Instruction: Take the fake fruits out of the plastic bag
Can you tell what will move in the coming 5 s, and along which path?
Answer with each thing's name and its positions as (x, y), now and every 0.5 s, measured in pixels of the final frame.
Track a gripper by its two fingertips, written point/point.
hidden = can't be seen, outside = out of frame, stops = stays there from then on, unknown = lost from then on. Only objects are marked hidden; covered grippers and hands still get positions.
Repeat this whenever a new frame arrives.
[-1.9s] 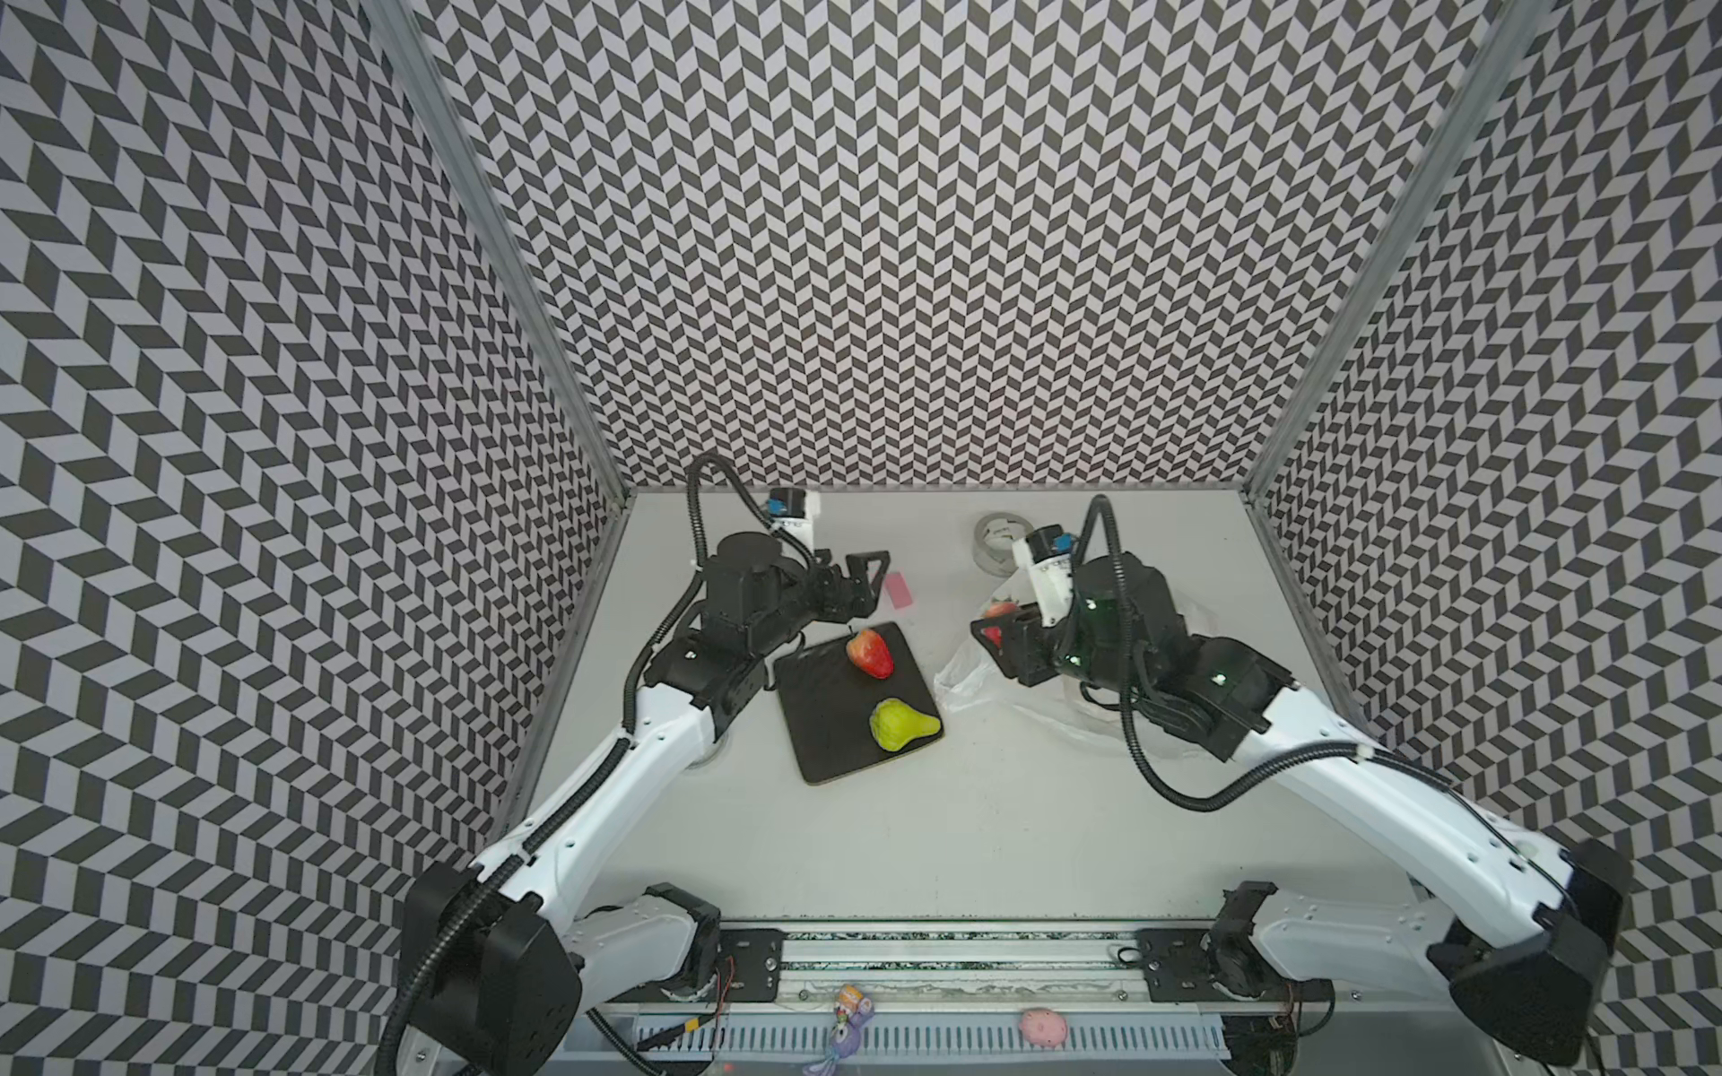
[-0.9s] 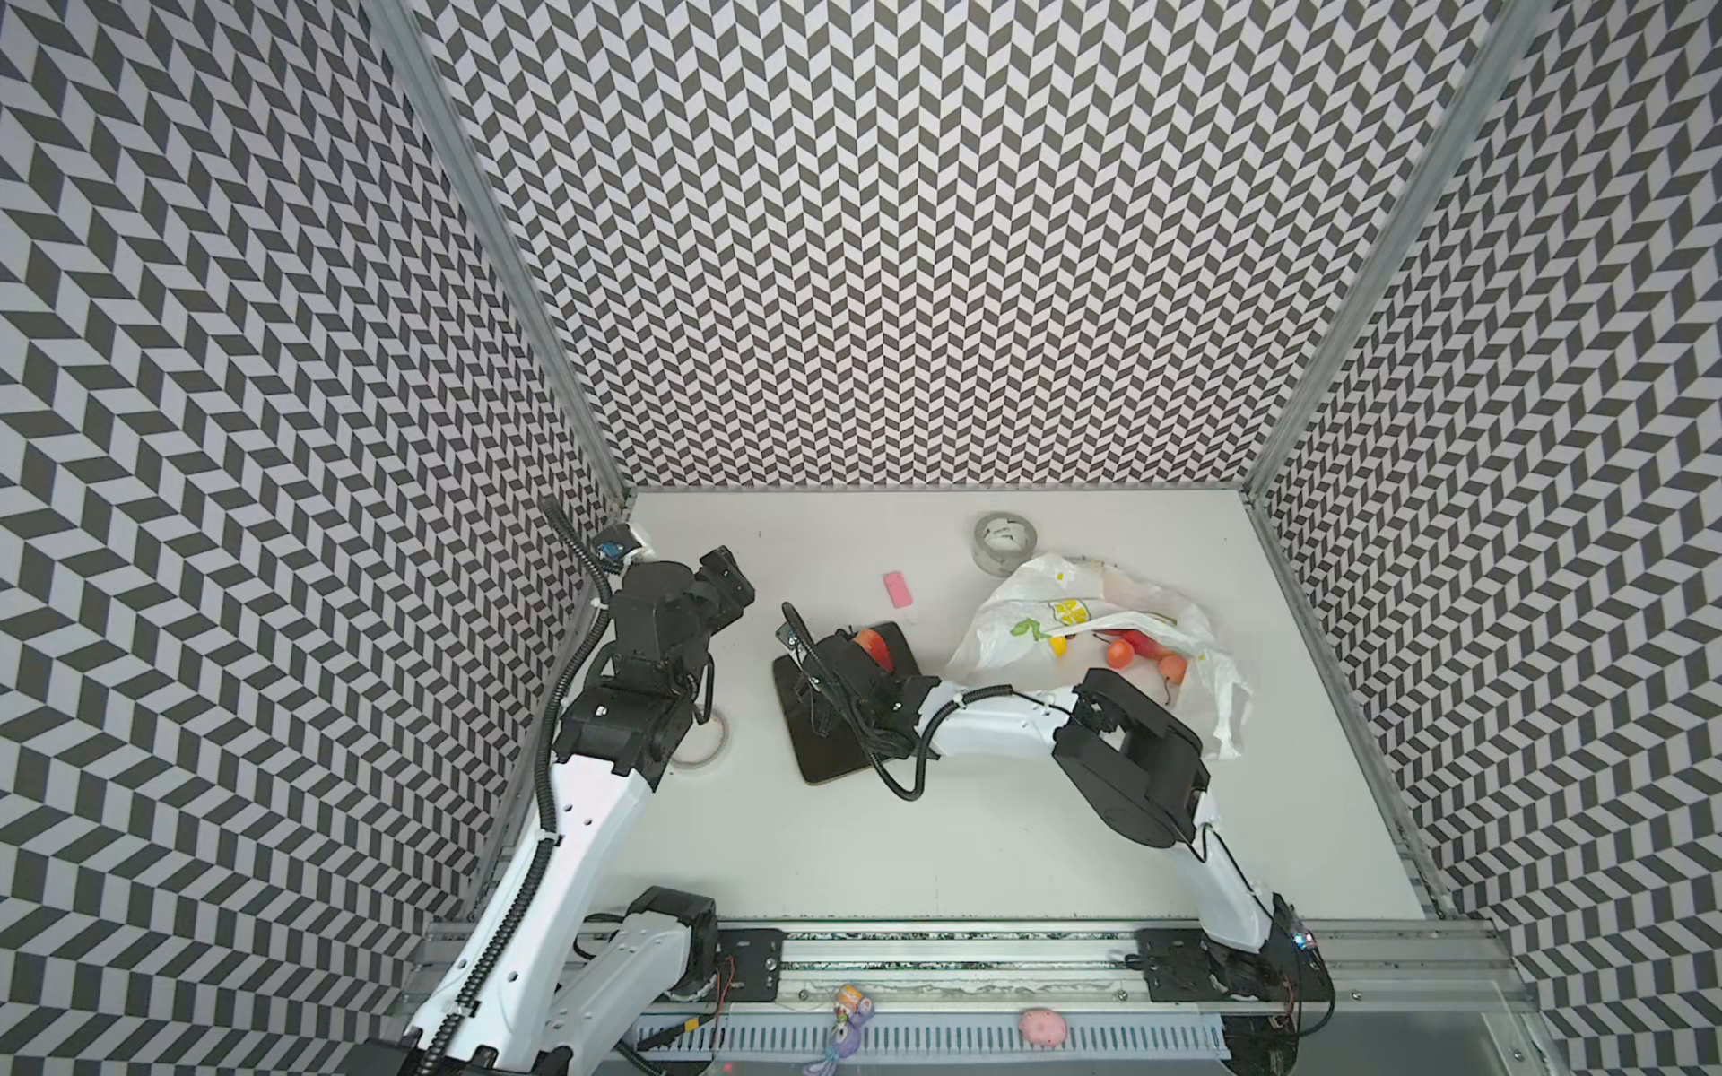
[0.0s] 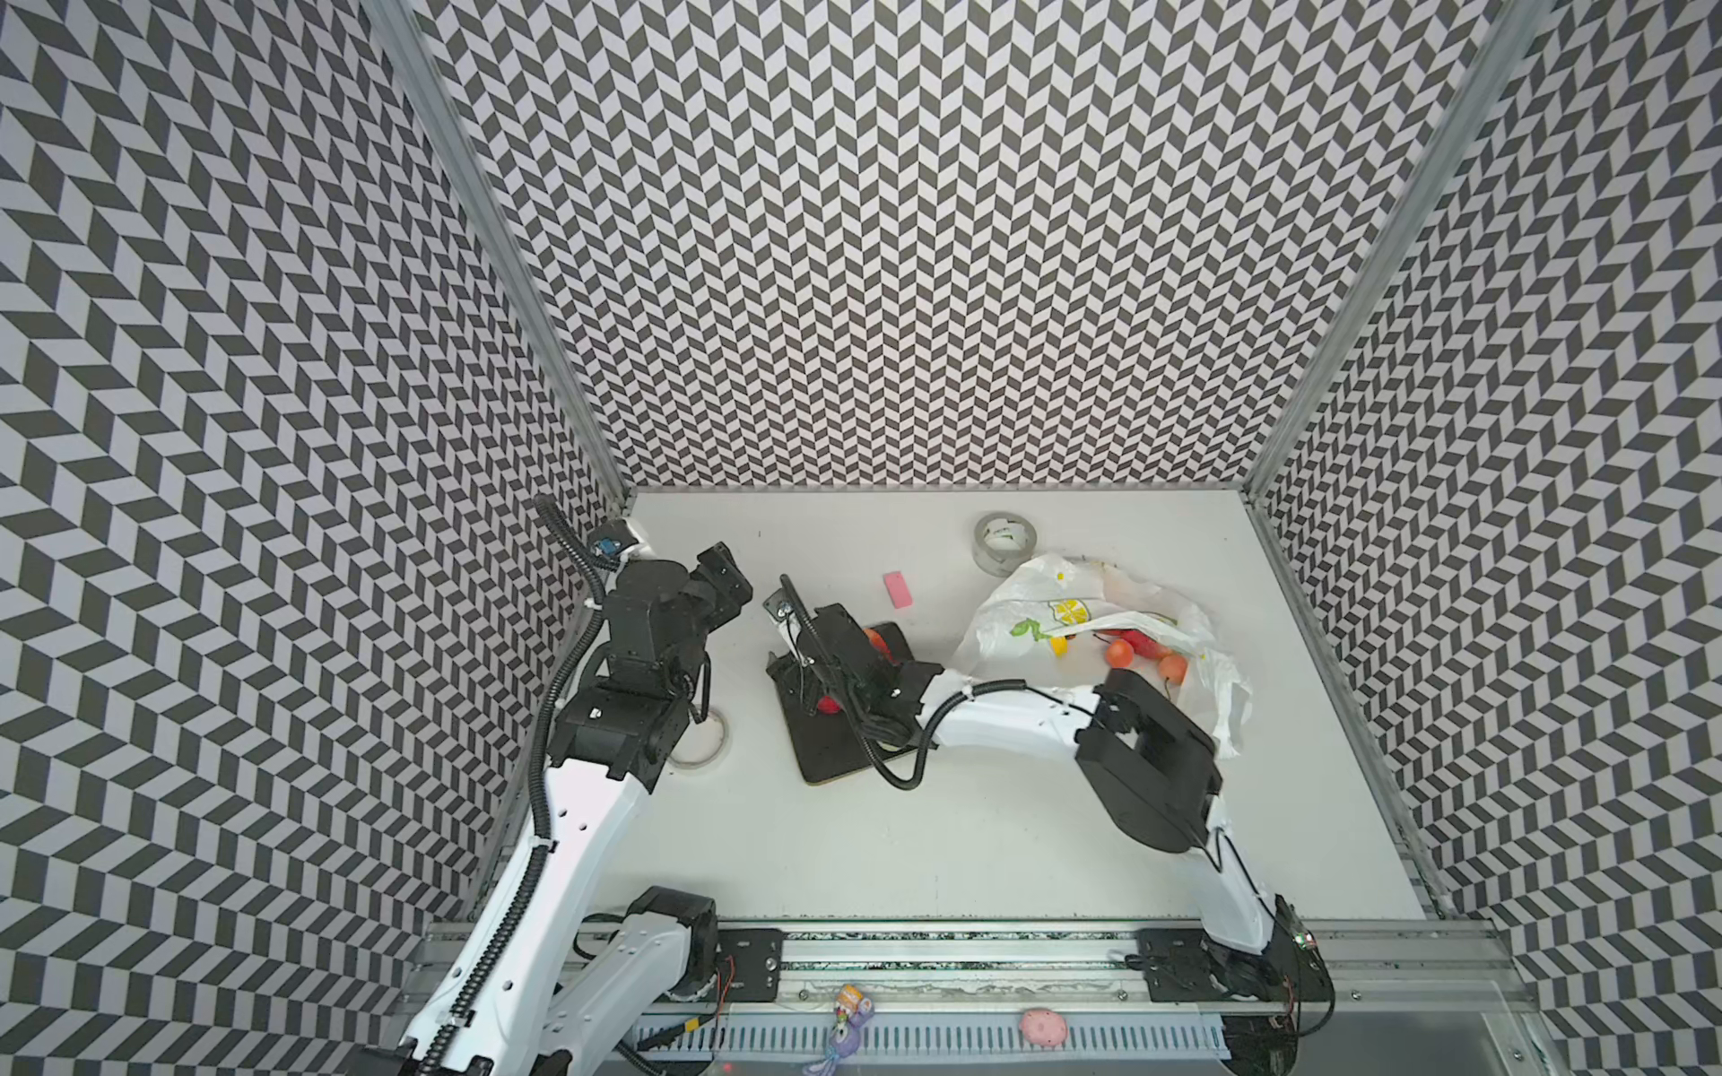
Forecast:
yellow fake lemon with leaves: (1060, 643) hidden (1060, 643) hidden hidden hidden hidden hidden (1068, 646) (1088, 660) (1109, 638)
left gripper: (724, 543)/(748, 589) (799, 530)/(802, 584) (942, 611)/(923, 652) (988, 635)/(966, 669) (986, 634)/(969, 664) (991, 642)/(973, 674) (993, 646)/(974, 678) (985, 651)/(977, 670) (989, 642)/(981, 658) (996, 622)/(988, 638) (1000, 624)/(992, 640)
right gripper: (799, 681)/(834, 659) (885, 624)/(912, 683) (1022, 648)/(1031, 687) (1060, 647)/(1067, 677) (1049, 635)/(1061, 662) (1038, 626)/(1053, 653) (1033, 624)/(1049, 651) (1038, 627)/(1052, 648) (1062, 643)/(1069, 669) (1093, 664)/(1089, 691) (1109, 650)/(1120, 679)

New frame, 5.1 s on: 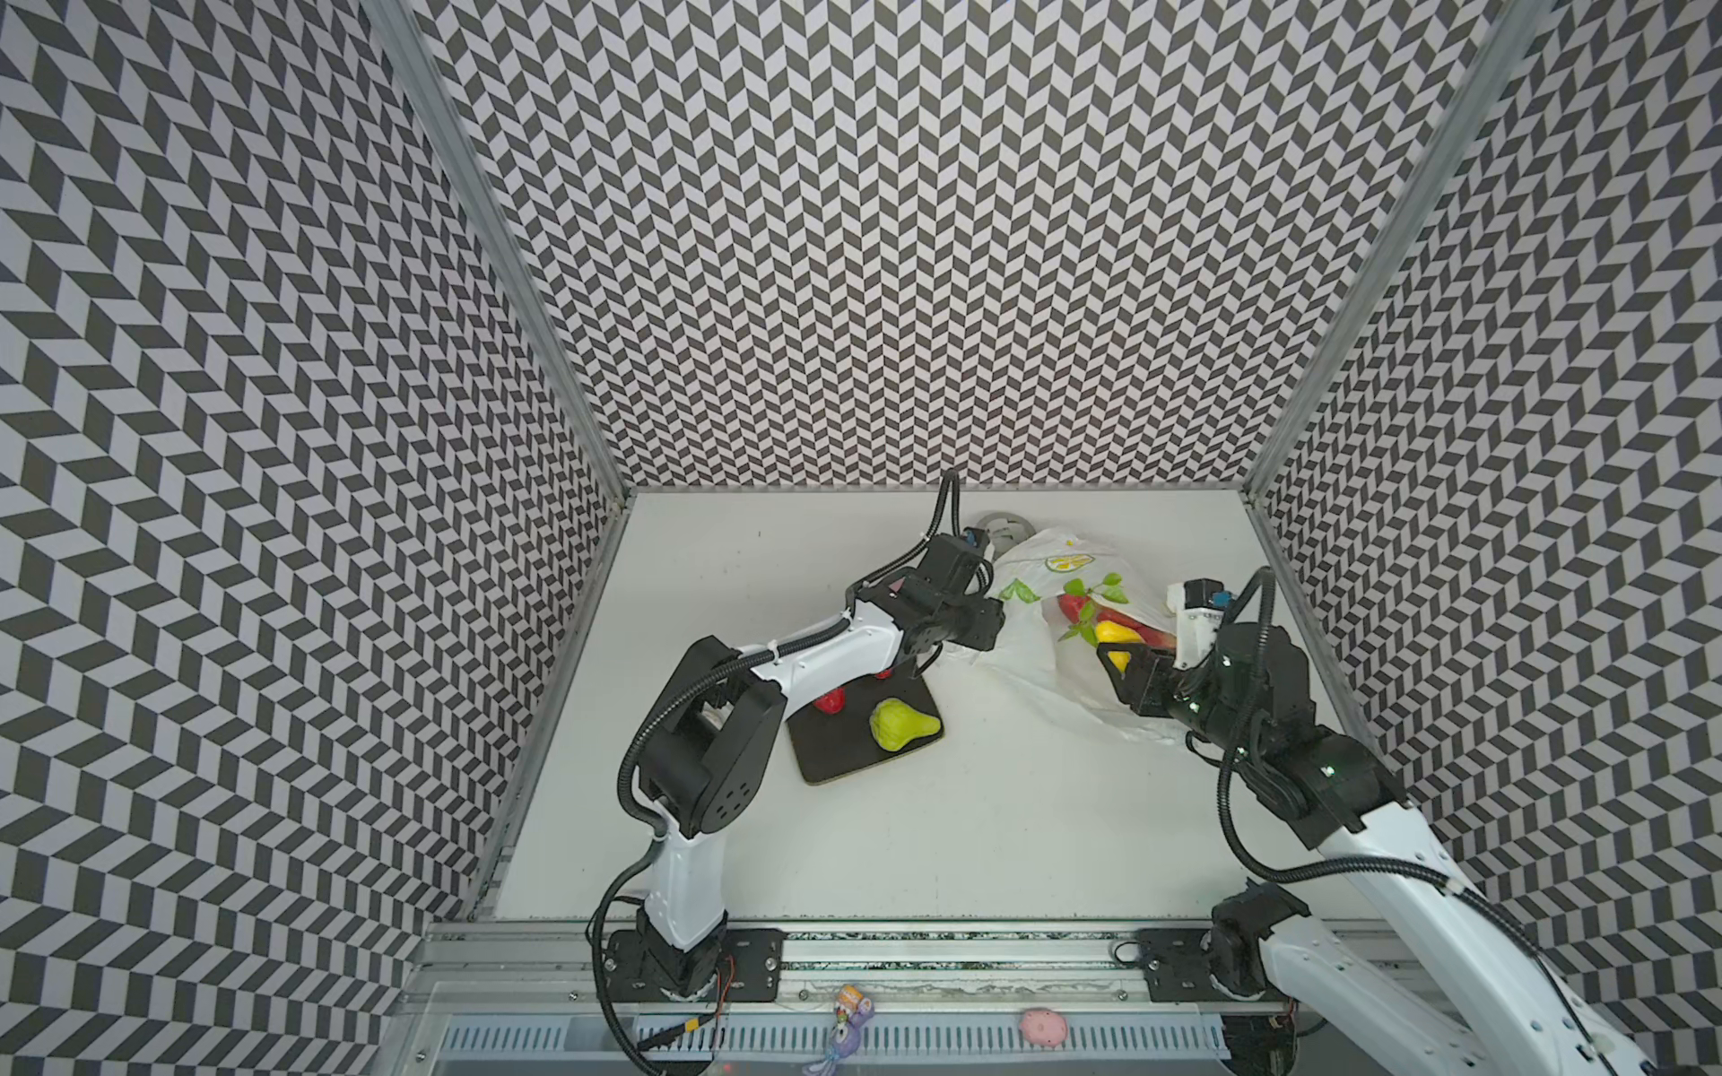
yellow fake lemon with leaves: (1111, 635) (1114, 635) (1095, 611) (888, 654) (860, 678) (832, 702) (812, 721) stops
left gripper: (1001, 624)/(993, 640) (1006, 597)/(995, 621) (969, 549)/(955, 594) (772, 492)/(780, 546) (753, 493)/(767, 548) (734, 494)/(753, 550) (720, 495)/(744, 551) (791, 504)/(797, 561) (971, 586)/(952, 638) (1003, 620)/(982, 659) (1027, 643)/(1006, 675)
right gripper: (1111, 648)/(1125, 678) (1106, 643)/(1127, 670) (1084, 619)/(1114, 648) (891, 654)/(901, 681) (863, 676)/(873, 704) (835, 698)/(844, 727) (811, 706)/(824, 740) (920, 634)/(945, 686) (1055, 638)/(1052, 681) (1079, 641)/(1077, 679) (1105, 633)/(1100, 667)

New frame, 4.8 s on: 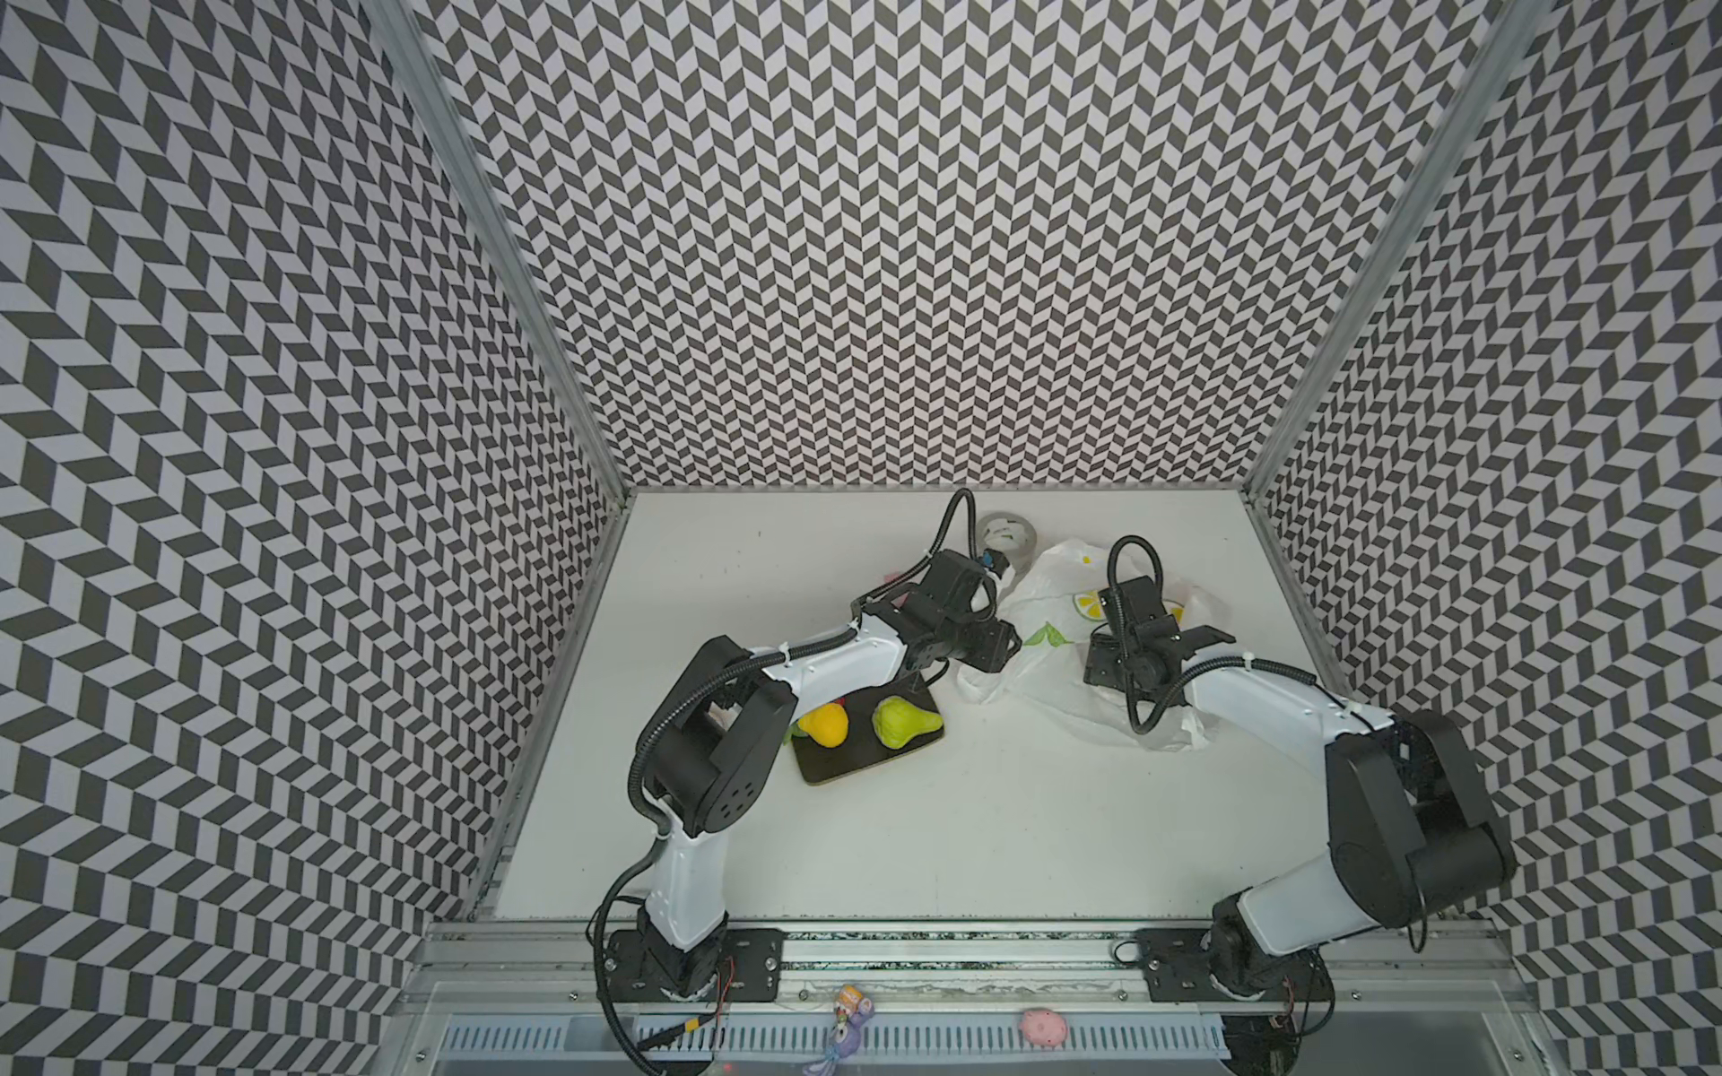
white plastic bag with lemon print: (1090, 643) (1114, 640) (1127, 635) (1124, 631) (1109, 630) (1106, 632) (1106, 632) (1098, 632) (1109, 649) stops
small pink-red fake peach: hidden hidden hidden hidden (1130, 632) hidden hidden (1117, 643) (1100, 669) hidden hidden
red and cream fake fruit: hidden hidden hidden hidden hidden hidden hidden (1138, 632) (1114, 656) (1105, 669) hidden
left gripper: (1020, 638)/(998, 670) (1036, 648)/(1014, 681) (1045, 652)/(1022, 687) (1031, 646)/(1014, 676) (996, 627)/(987, 648) (987, 621)/(979, 643) (987, 621)/(979, 643) (995, 570)/(971, 616) (1039, 653)/(999, 692) (1082, 688)/(1042, 726) (1107, 688)/(1072, 724)
right gripper: (1092, 643)/(1090, 678) (1119, 621)/(1111, 654) (1135, 612)/(1124, 642) (1146, 589)/(1137, 619) (1181, 548)/(1171, 583) (1214, 556)/(1196, 589) (1200, 570)/(1184, 597) (1200, 562)/(1192, 578) (1179, 553)/(1175, 566) (1181, 571)/(1179, 585) (1185, 590)/(1182, 603)

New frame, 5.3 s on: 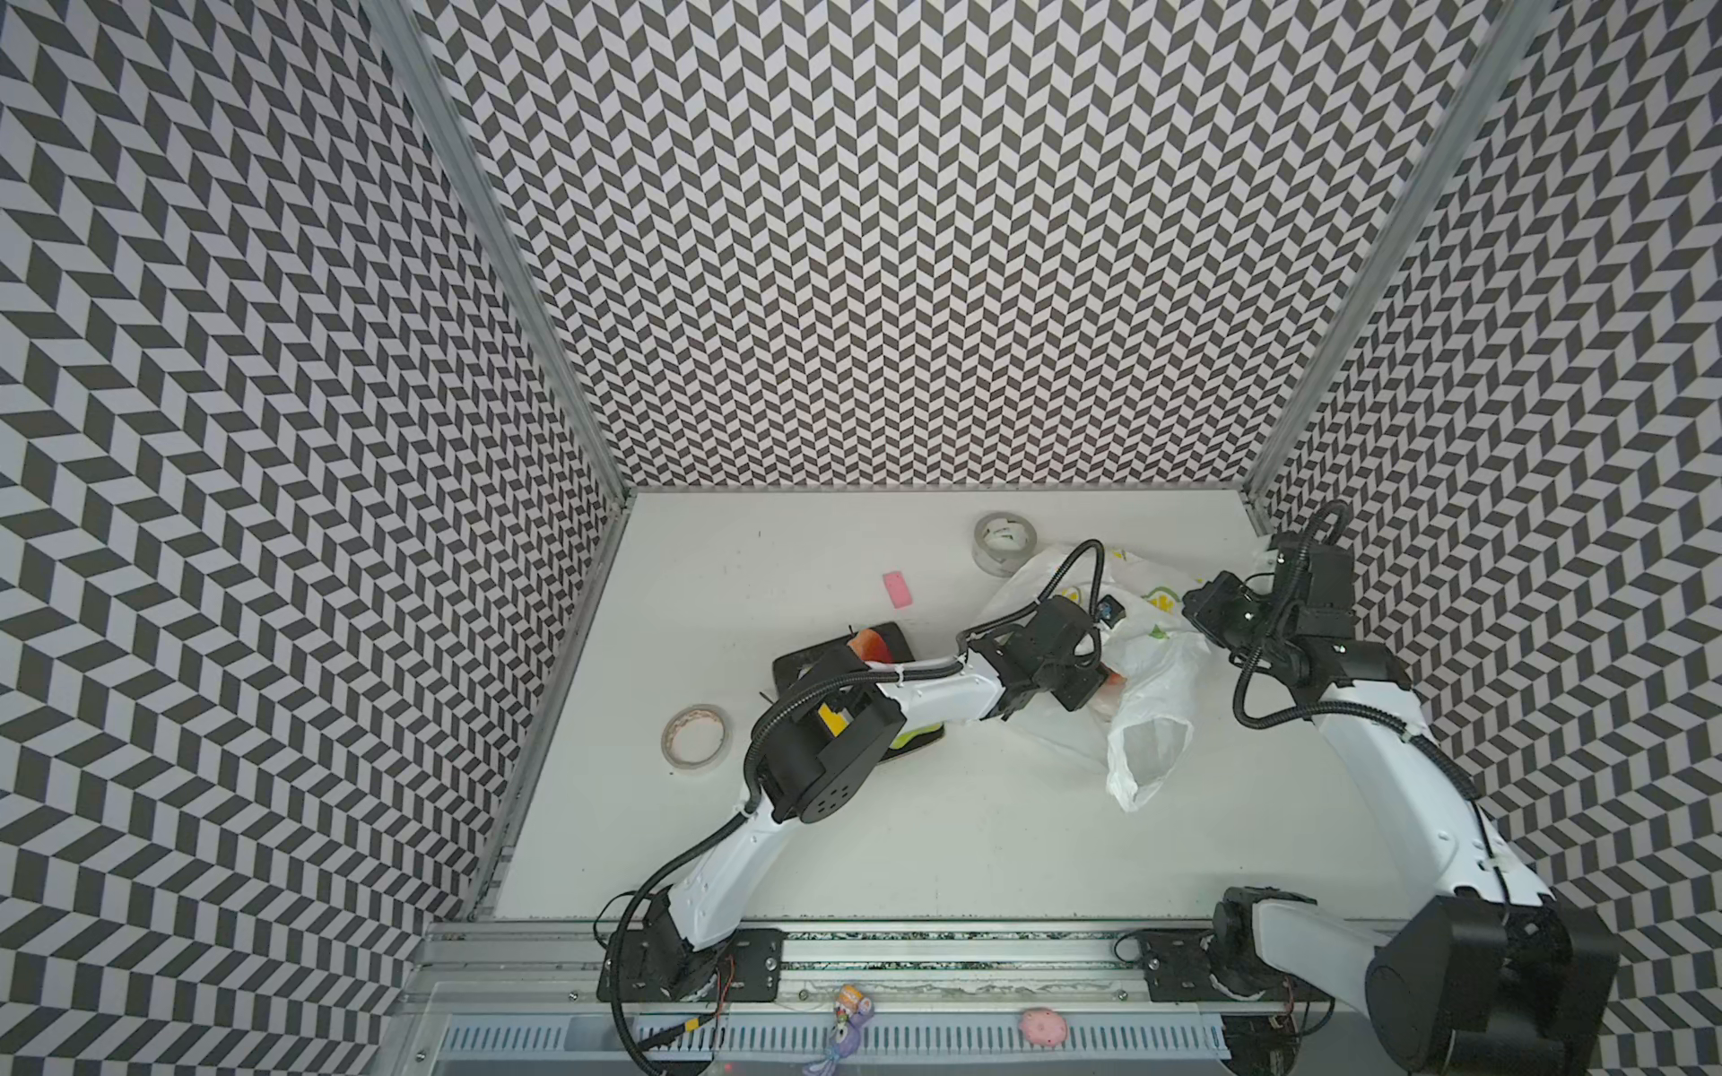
white plastic bag with lemon print: (1114, 659) (1106, 649) (1103, 645) (1103, 643) (1095, 643) (1084, 643) (1079, 643) (1079, 643) (1080, 643) (1083, 643) (1098, 654)
small pink-red fake peach: hidden hidden hidden (1073, 646) (1044, 662) (955, 683) (880, 654) hidden (861, 707) hidden hidden
left gripper: (1111, 678)/(1079, 710) (1102, 674)/(1069, 706) (1090, 663)/(1061, 694) (1079, 646)/(1055, 675) (1052, 656)/(1036, 683) (963, 681)/(942, 705) (888, 662)/(866, 680) (880, 686)/(855, 711) (902, 689)/(871, 715) (1001, 690)/(962, 724) (1071, 686)/(1028, 724)

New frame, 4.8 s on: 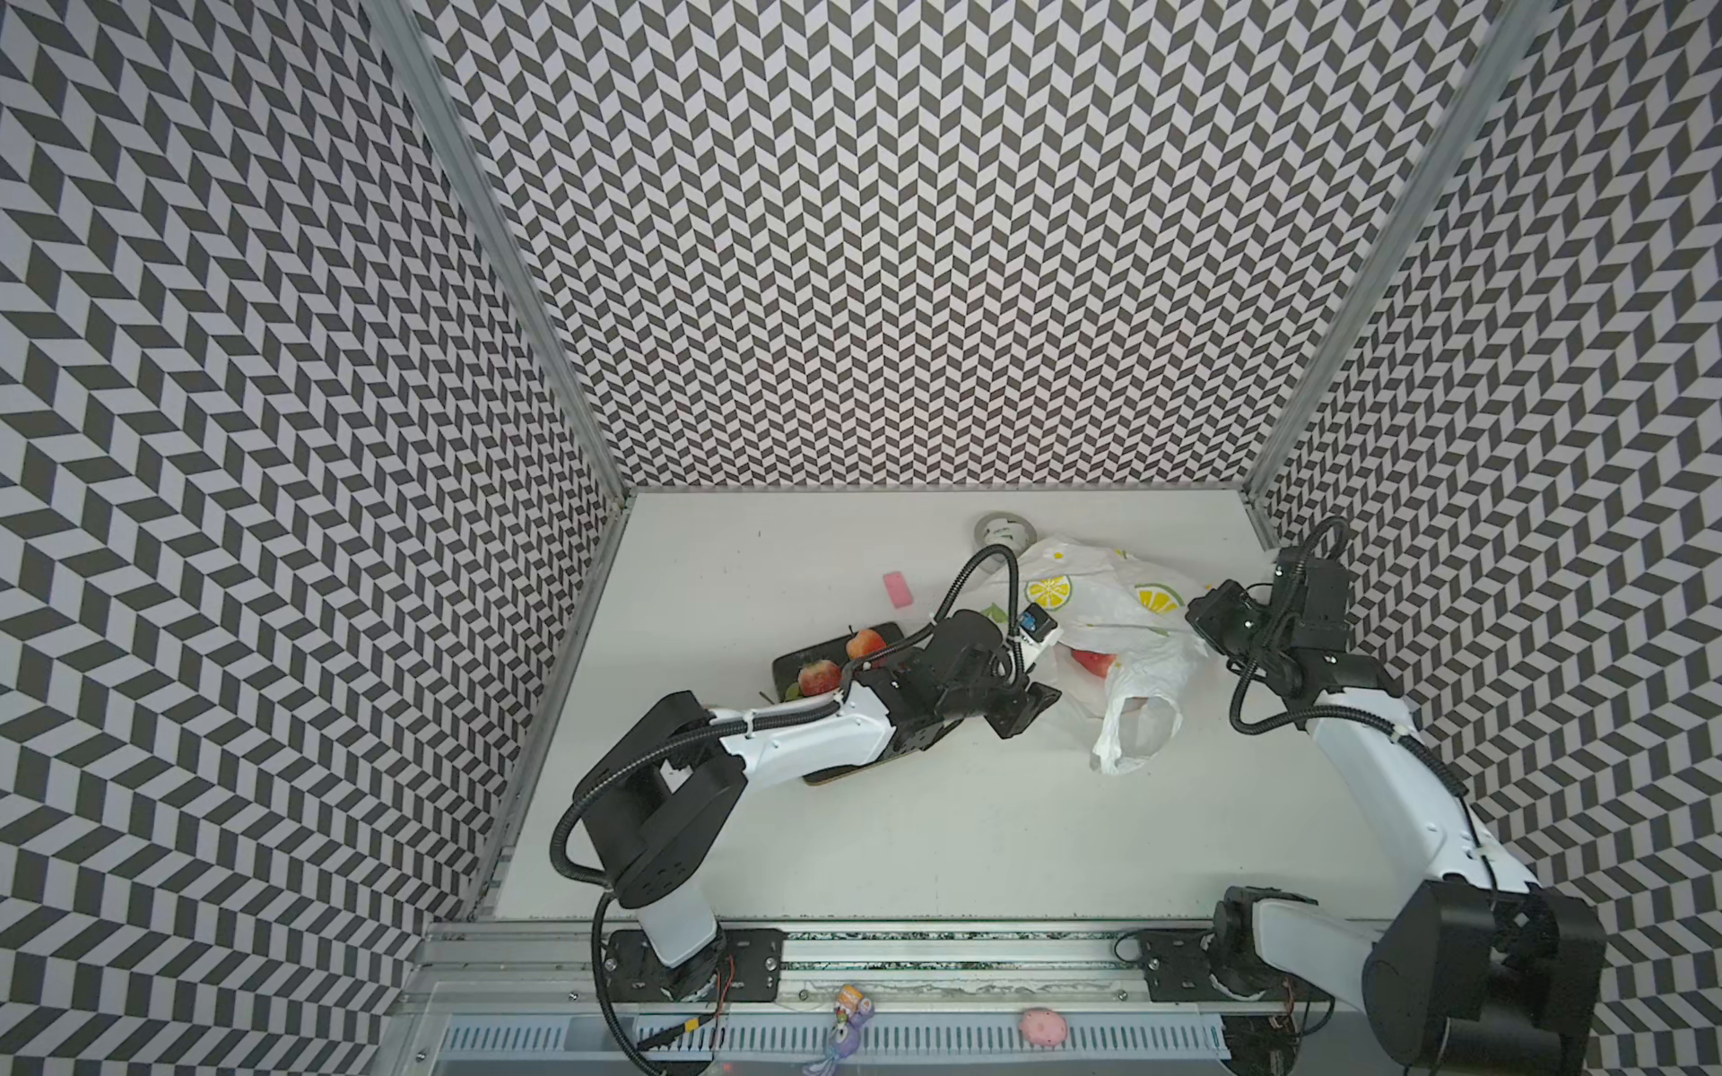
red and cream fake fruit: (1090, 659) (1092, 671) (1092, 671) hidden hidden hidden hidden hidden hidden (1028, 664) hidden
left gripper: (1060, 691)/(1017, 729) (1084, 689)/(1042, 725) (1099, 680)/(1067, 715) (1117, 662)/(1087, 697) (1126, 660)/(1097, 697) (1127, 660)/(1096, 698) (1112, 662)/(1081, 697) (1087, 664)/(1055, 695) (1074, 669)/(1037, 699) (1074, 648)/(1039, 680) (1072, 648)/(1031, 672)

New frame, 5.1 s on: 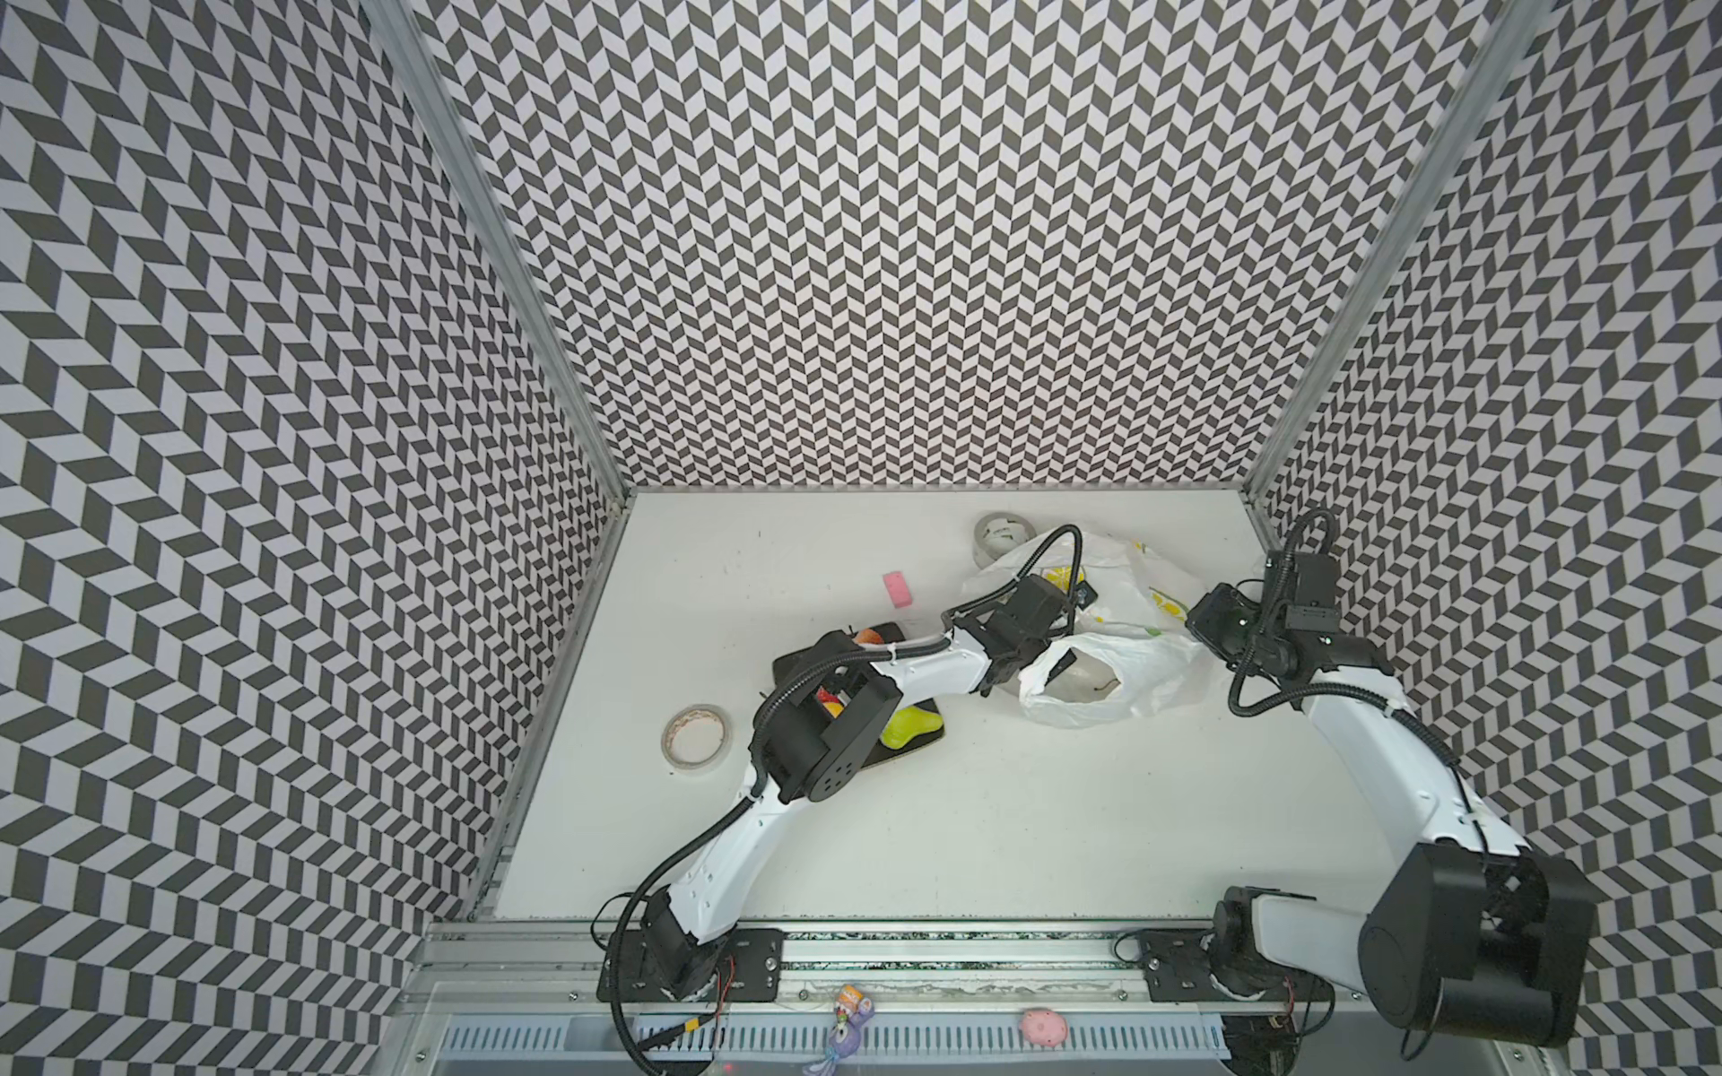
red and cream fake fruit: hidden (998, 659) (996, 663) (993, 665) (988, 667) (966, 689) hidden hidden (888, 678) stops
left gripper: (1071, 651)/(1028, 672) (1052, 619)/(1020, 651) (1036, 643)/(1004, 673) (1027, 654)/(994, 682) (1021, 658)/(989, 683) (1000, 677)/(968, 705) (964, 678)/(932, 707) (921, 664)/(888, 692) (916, 668)/(882, 693) (945, 627)/(910, 668) (978, 612)/(948, 657)
right gripper: (1189, 611)/(1184, 624) (1189, 611)/(1184, 624) (1189, 611)/(1184, 624) (1189, 611)/(1184, 624) (1189, 611)/(1184, 624) (1189, 611)/(1184, 624) (1189, 611)/(1184, 624) (1189, 611)/(1184, 624) (1189, 611)/(1184, 624) (1189, 608)/(1184, 624) (1170, 554)/(1162, 585)

